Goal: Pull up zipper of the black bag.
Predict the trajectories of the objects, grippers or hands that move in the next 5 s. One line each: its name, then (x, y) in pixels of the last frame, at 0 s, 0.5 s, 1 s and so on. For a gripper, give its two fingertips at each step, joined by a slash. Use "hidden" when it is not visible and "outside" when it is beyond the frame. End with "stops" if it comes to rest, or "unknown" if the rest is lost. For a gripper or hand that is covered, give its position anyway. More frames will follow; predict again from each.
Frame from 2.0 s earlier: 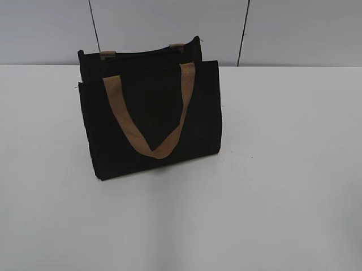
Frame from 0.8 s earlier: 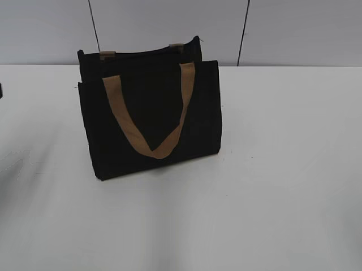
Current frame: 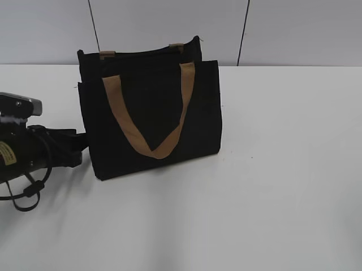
robot's left gripper: (74, 132)/(87, 136) (93, 128)/(104, 134) (100, 124)/(105, 127) (81, 91)/(82, 91) (57, 63)/(58, 63) (55, 50)/(56, 50) (54, 47)/(55, 47) (54, 47)/(55, 47) (53, 46)/(54, 46) (50, 44)/(51, 44) (51, 43)/(51, 43)
robot's right gripper: outside outside outside outside outside outside outside (249, 120)/(265, 94) (123, 84)/(137, 60) (84, 64)/(99, 53) (83, 78)/(97, 68)

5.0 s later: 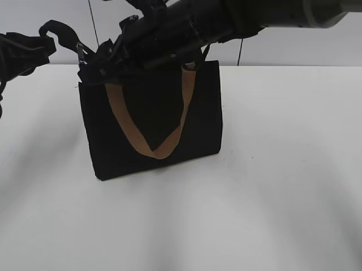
metal zipper pull with ring: (81, 58) (80, 58) (80, 58) (80, 59) (78, 59) (72, 59) (72, 58) (73, 58) (80, 56) (74, 51) (94, 45)
robot's left gripper: (51, 43)/(51, 43) (51, 41)/(52, 41) (51, 41)/(51, 41) (51, 41)/(51, 41) (51, 41)/(52, 41) (51, 41)/(52, 41) (50, 45)/(51, 45) (50, 45)/(51, 45) (50, 45)/(51, 45) (51, 56)/(52, 56) (44, 81)/(44, 82)
robot's right gripper: (83, 77)/(97, 67) (81, 75)/(96, 69) (83, 67)/(96, 62) (83, 73)/(95, 67) (84, 73)/(91, 69) (78, 74)/(78, 74) (78, 73)/(78, 73) (80, 71)/(82, 70) (76, 73)/(86, 67) (78, 59)/(78, 59) (105, 43)/(105, 43)

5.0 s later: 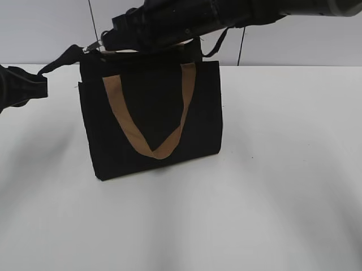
metal zipper pull with ring: (96, 45) (138, 50) (163, 53) (183, 55) stops
robot's left gripper: (44, 82)/(44, 82) (37, 91)/(38, 91) (33, 97)/(34, 97) (32, 91)/(41, 92) (3, 98)/(32, 97) outside/(15, 141) outside stops
robot's right gripper: (109, 42)/(109, 42) (157, 51)/(157, 51) (192, 41)/(192, 41) (181, 50)/(194, 46) (202, 66)/(222, 59) (232, 63)/(254, 56) (316, 163)/(338, 139) outside stops

